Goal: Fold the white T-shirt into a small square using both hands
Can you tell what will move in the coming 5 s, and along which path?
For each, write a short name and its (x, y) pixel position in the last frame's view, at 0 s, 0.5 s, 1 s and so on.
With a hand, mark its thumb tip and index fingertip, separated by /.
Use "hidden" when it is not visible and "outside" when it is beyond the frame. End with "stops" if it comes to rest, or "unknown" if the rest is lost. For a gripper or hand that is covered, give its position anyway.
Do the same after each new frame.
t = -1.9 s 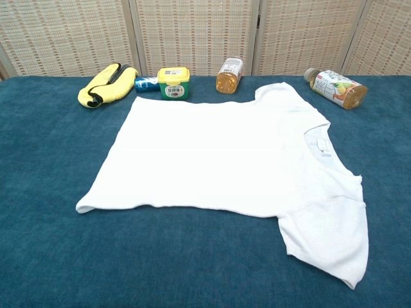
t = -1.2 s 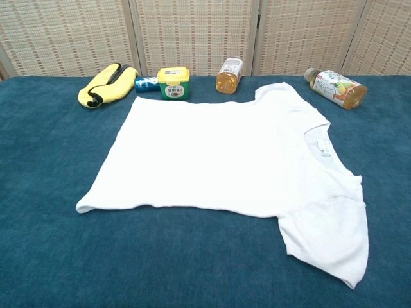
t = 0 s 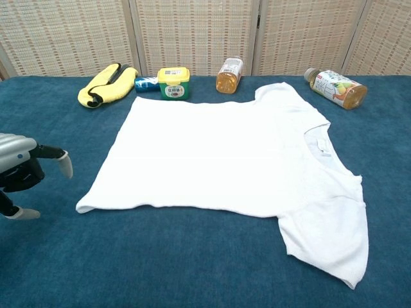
left robot hand: (39, 215)/(70, 176) (68, 221)/(96, 185) (87, 219)/(110, 185) (87, 214)/(105, 182) (90, 204)/(103, 181) (92, 193)/(101, 185) (88, 191)/(95, 189) (87, 196)/(94, 193) stops
right robot hand: outside outside outside outside outside outside outside (410, 186)/(405, 151) (400, 218)/(382, 190) (381, 229)/(365, 209) (372, 231)/(357, 213)

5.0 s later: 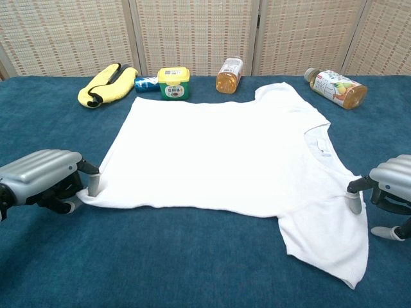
white T-shirt: (236, 168) (236, 168) (235, 168) (234, 167) (233, 166) (229, 165) (208, 164) (200, 174) (213, 195) (220, 209) (221, 201)
left robot hand: (85, 198)/(92, 196) (85, 198)/(92, 196) (85, 198)/(91, 196) (84, 197)/(90, 194) (82, 190)/(88, 187) (66, 176)/(71, 173) (20, 171)/(25, 168) outside outside outside outside
right robot hand: (372, 231)/(357, 213) (366, 229)/(353, 214) (359, 225)/(349, 213) (351, 218)/(345, 210) (350, 209)/(347, 204) (359, 194)/(356, 189) (357, 186)/(354, 180) (399, 196)/(396, 190) outside outside outside

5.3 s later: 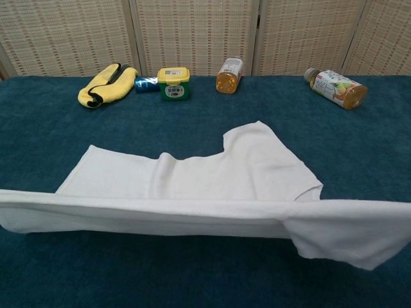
white T-shirt: (221, 196) (213, 194) (208, 192) (206, 190) (202, 188) (201, 188) (201, 186) stops
left robot hand: outside (23, 162)/(30, 161) (57, 158)/(62, 157) (67, 155)/(73, 155) (65, 153)/(74, 154) (58, 146)/(72, 141) (45, 138)/(62, 129) (37, 137)/(56, 127) (30, 137)/(50, 127) (25, 138)/(45, 126) (24, 137)/(43, 125)
right robot hand: outside (395, 175)/(393, 169) (359, 162)/(357, 156) (343, 154)/(342, 149) (331, 151)/(329, 146) (323, 145)/(321, 140) (312, 136)/(311, 131) (307, 130)/(306, 125) (303, 135)/(302, 131) (303, 146)/(293, 110) (309, 165)/(290, 121)

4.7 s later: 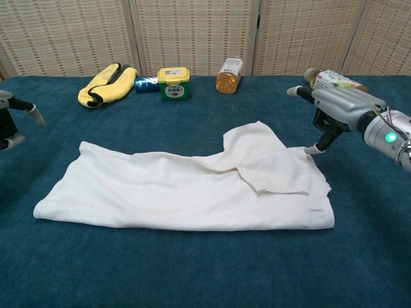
left robot hand: (24, 137)/(44, 126) (23, 137)/(43, 125) (19, 138)/(39, 126) (17, 140)/(37, 128) (14, 141)/(34, 128) (10, 140)/(30, 127) (4, 141)/(25, 128) (2, 144)/(22, 131) (0, 146)/(16, 133) (0, 150)/(14, 137) (0, 153)/(10, 141)
right robot hand: (305, 151)/(288, 93) (311, 175)/(292, 140) (314, 191)/(295, 167) (310, 198)/(296, 176) (300, 172)/(293, 163) (286, 135)/(282, 130) (274, 113)/(272, 107) (270, 113)/(266, 105) (268, 122)/(255, 102) (269, 129)/(258, 115) (267, 134)/(259, 122)

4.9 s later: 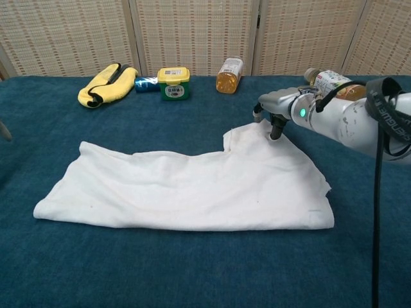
white T-shirt: (198, 185) (198, 185) (195, 187) (192, 190) stops
left robot hand: (0, 153)/(10, 141) (0, 154)/(11, 142) (0, 153)/(14, 140) (0, 153)/(17, 139) (0, 155)/(19, 137) (6, 159)/(29, 133) (26, 163)/(55, 133) (45, 168)/(74, 146) (51, 174)/(79, 155) (58, 180)/(88, 163) (64, 181)/(90, 167)
right robot hand: (267, 135)/(258, 123) (266, 130)/(263, 122) (278, 141)/(274, 133) (291, 153)/(285, 146) (307, 167)/(291, 152) (334, 145)/(302, 113) (380, 108)/(346, 67) (406, 114)/(369, 70) (410, 118)/(380, 71) (410, 119)/(385, 72) (410, 119)/(388, 72)

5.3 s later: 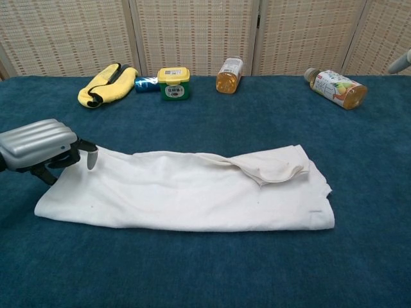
white T-shirt: (191, 191) (191, 190) (191, 189) (184, 189) (166, 188) (142, 187) (147, 186) (167, 187) (187, 190) (196, 190) (202, 192)
left robot hand: (68, 181)/(90, 169) (70, 171)/(88, 162) (71, 167)/(82, 160) (57, 165)/(65, 161) (21, 158)/(30, 154) (1, 153)/(9, 149) (46, 137)/(54, 134) (120, 130)/(129, 130) (188, 136)/(197, 138) (226, 144)/(234, 146) (244, 150)/(251, 153)
right robot hand: (410, 119)/(389, 72) (410, 122)/(385, 75) (410, 123)/(384, 76) (410, 121)/(381, 74) (410, 119)/(379, 71) (410, 115)/(382, 67) outside outside outside outside outside

